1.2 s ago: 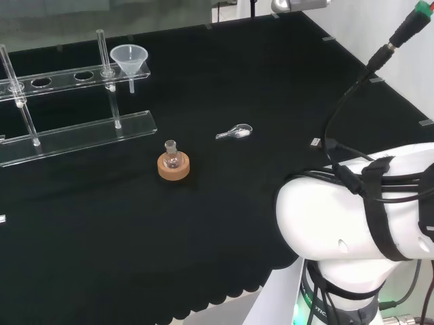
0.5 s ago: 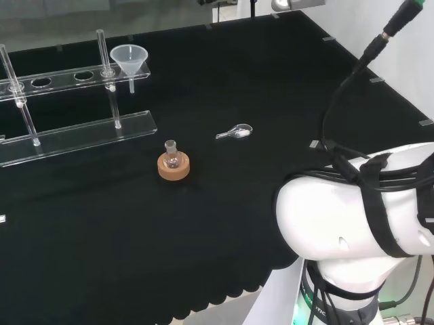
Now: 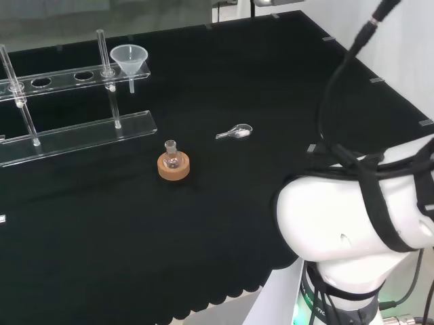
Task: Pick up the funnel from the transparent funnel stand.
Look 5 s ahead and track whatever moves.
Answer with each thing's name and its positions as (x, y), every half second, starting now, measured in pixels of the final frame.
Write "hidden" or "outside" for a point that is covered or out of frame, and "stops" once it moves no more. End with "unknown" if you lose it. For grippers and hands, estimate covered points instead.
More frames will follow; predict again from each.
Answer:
robot's hand: outside outside outside outside (107, 4) (106, 19) (113, 34) (113, 43) (111, 50) (115, 52) (115, 51)

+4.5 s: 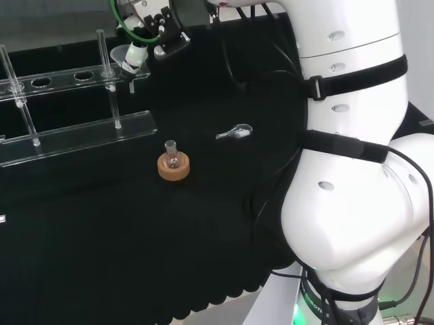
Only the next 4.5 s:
translucent plastic funnel: (130, 61) (130, 61) (130, 61) (130, 61) (129, 58) (127, 55) (125, 49) (123, 31) (126, 22) (123, 6)
robot's hand: (115, 52) (115, 51) (120, 55) (121, 59) (132, 63) (130, 58) (128, 54) (126, 37) (129, 26) (128, 13)

